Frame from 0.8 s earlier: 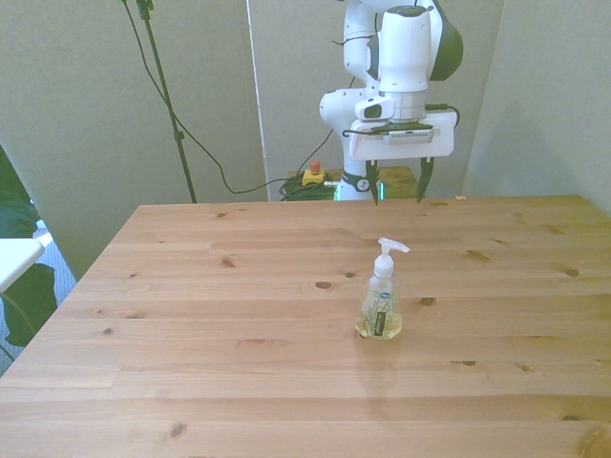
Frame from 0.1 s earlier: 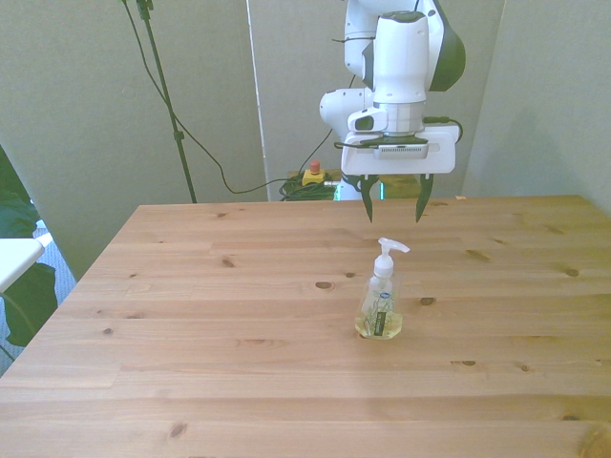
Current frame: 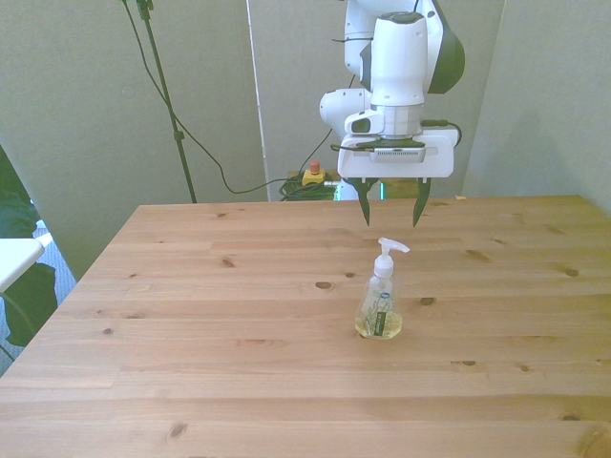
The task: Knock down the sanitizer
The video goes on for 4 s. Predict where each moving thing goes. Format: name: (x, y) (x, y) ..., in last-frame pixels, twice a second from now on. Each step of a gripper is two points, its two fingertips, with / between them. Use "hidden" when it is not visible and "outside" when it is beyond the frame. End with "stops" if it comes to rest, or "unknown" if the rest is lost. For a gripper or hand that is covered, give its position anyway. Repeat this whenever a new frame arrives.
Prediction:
clear sanitizer pump bottle: (380, 300) (380, 300) (380, 331) (380, 362) (380, 386) stops
robot gripper: (368, 226)/(413, 227) (362, 244)/(392, 244) (365, 270)/(386, 270) (369, 295)/(379, 295) (369, 319)/(372, 319) (362, 332)/(365, 332) (360, 328)/(374, 332) (364, 306)/(398, 313) (373, 289)/(428, 298)

